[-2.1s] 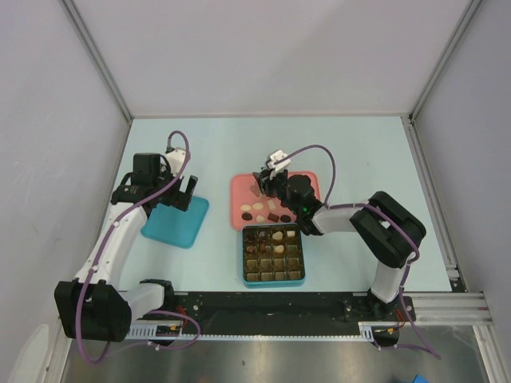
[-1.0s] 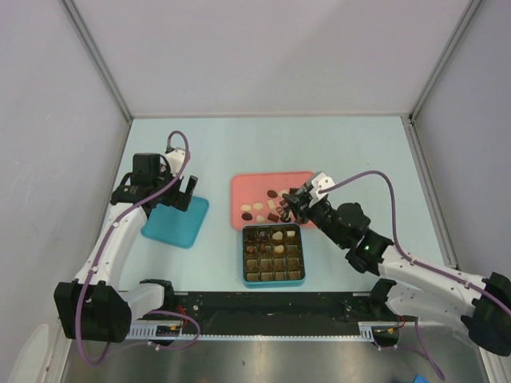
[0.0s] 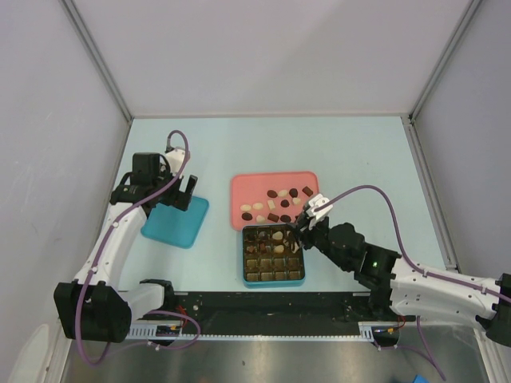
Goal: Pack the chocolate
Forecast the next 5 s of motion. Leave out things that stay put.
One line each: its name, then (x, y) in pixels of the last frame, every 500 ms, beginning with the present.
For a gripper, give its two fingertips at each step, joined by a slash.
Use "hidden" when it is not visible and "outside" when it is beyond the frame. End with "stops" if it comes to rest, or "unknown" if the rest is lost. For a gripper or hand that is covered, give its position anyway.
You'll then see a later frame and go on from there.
metal tongs: (303, 237) (297, 221) (281, 184) (277, 182) (277, 182) (276, 181) (269, 193) (261, 228) (261, 238) (264, 236) (277, 206)
brown oval chocolate: (271, 193) (271, 193) (271, 193) (271, 193) (271, 193) (270, 190) (261, 200) (250, 236) (250, 250) (251, 261) (251, 262)
robot's right gripper: (287, 223)/(295, 217) (284, 209)/(291, 203) (269, 167)/(275, 163) (265, 169)/(274, 163) (266, 171)/(275, 165) (267, 167)/(272, 164) (252, 169)/(257, 165) (250, 228)/(254, 222) (246, 241)/(249, 236) (243, 237)/(250, 228) (269, 189)/(273, 187)

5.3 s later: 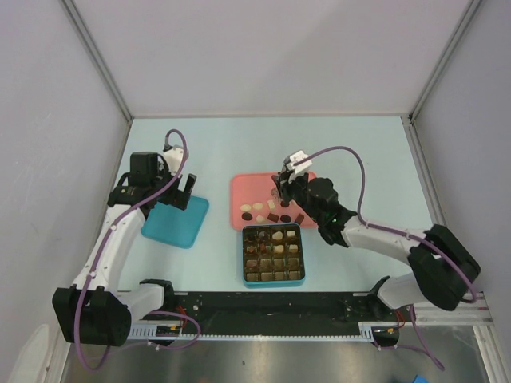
metal tongs: (285, 188) (284, 184) (285, 181) (287, 182) (286, 177) (282, 189) (278, 213) (274, 237) (283, 223) (299, 185) (297, 179)
white oval chocolate: hidden hidden (283, 193) (283, 193) (278, 186) (273, 198) (270, 225) (266, 251) (265, 263) stops
robot's right gripper: (273, 175)/(278, 172) (274, 168)/(283, 163) (275, 166)/(286, 161) (277, 168)/(287, 164) (278, 164)/(285, 161) (260, 190)/(266, 184) (258, 231)/(263, 225) (255, 238)/(263, 229) (260, 222)/(267, 216) (290, 170)/(295, 168) (289, 165)/(299, 162)

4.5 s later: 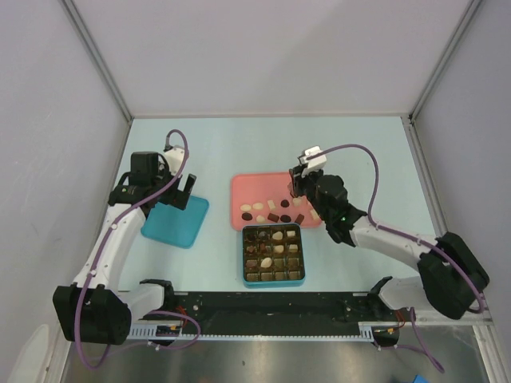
metal tongs: (299, 184) (297, 179) (297, 179) (298, 178) (300, 175) (287, 216) (285, 241) (286, 240) (302, 204) (312, 180) (312, 178)
dark round chocolate: (294, 193) (294, 193) (294, 193) (294, 190) (291, 184) (278, 226) (279, 253) (279, 259) stops
robot's right gripper: (290, 169)/(296, 167) (288, 164)/(299, 161) (289, 164)/(299, 161) (290, 164)/(296, 162) (291, 152)/(298, 149) (276, 204)/(282, 201) (269, 228)/(274, 224) (270, 230)/(279, 223) (293, 188)/(297, 186) (306, 163)/(314, 161) (306, 162)/(316, 161)

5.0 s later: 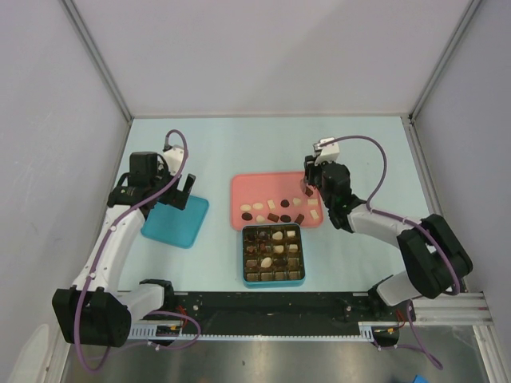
metal tongs: (311, 178) (314, 179) (314, 173) (304, 223) (304, 240) (303, 241) (335, 200) (347, 194) (349, 195) stops
brown rectangular chocolate: (307, 191) (309, 191) (305, 184) (294, 232) (294, 251) (294, 258) stops
robot's left gripper: (160, 186)/(187, 197) (160, 186)/(187, 197) (160, 186)/(187, 197) (160, 186)/(187, 197) (160, 186)/(187, 197) (160, 186)/(187, 197) (160, 186)/(187, 197) (164, 185)/(189, 197) (172, 195)/(195, 209) (178, 197)/(199, 211) (182, 203)/(201, 217)
robot's right gripper: (306, 162)/(317, 160) (307, 162)/(315, 161) (308, 155)/(313, 154) (294, 204)/(300, 201) (289, 227)/(294, 224) (287, 229)/(296, 224) (313, 195)/(320, 194) (344, 183)/(349, 185) (347, 187)/(355, 188) (343, 191)/(360, 189) (343, 165)/(363, 165)

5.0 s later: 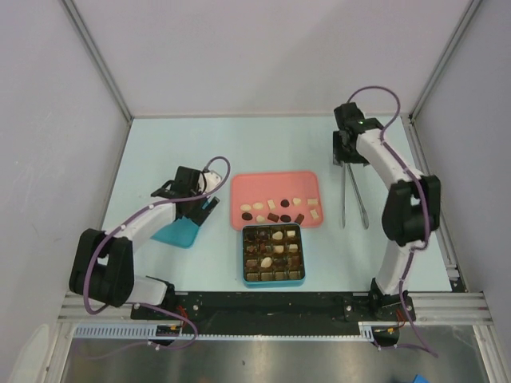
teal box lid: (175, 220) (175, 220) (175, 220) (175, 220) (176, 216) (178, 207) (185, 198) (201, 196) (221, 202) (230, 211) (234, 221)
robot's left gripper: (182, 203)/(201, 217) (190, 212)/(205, 225) (200, 216)/(207, 223) (200, 212)/(208, 218) (204, 214)/(206, 216) (201, 219)/(201, 219) (199, 186)/(199, 186) (216, 214)/(216, 214) (226, 227)/(226, 227) (231, 238)/(231, 238) (231, 247)/(231, 247)
robot's right gripper: (343, 165)/(363, 164) (328, 166)/(347, 165) (331, 175)/(348, 174) (335, 179)/(351, 178) (336, 180)/(350, 179) (319, 194)/(331, 191) (290, 207)/(302, 197) (274, 206)/(282, 186) (260, 217)/(265, 193) (263, 222)/(265, 201) (258, 230)/(256, 212)

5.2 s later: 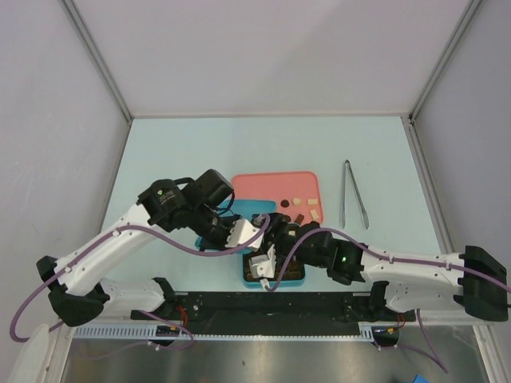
teal box lid: (236, 225) (238, 227) (240, 228) (251, 226) (266, 221) (272, 236) (275, 247) (279, 250) (280, 247) stops
robot's left gripper: (233, 252)/(233, 252) (233, 253)/(233, 253) (233, 218)/(228, 239) (185, 133)/(209, 164) (169, 150)/(196, 172) (184, 177)/(206, 199) (187, 182)/(207, 204) (188, 185)/(208, 208) (190, 186)/(209, 209) (190, 186)/(209, 210) (192, 194)/(210, 218)
robot's right gripper: (254, 234)/(252, 217) (249, 237)/(248, 233) (250, 238)/(250, 236) (251, 221)/(252, 219) (282, 190)/(283, 189) (283, 230)/(283, 231) (284, 238)/(285, 239) (284, 242)/(299, 253) (288, 250)/(310, 255) (295, 245)/(320, 247) (303, 217)/(328, 224)

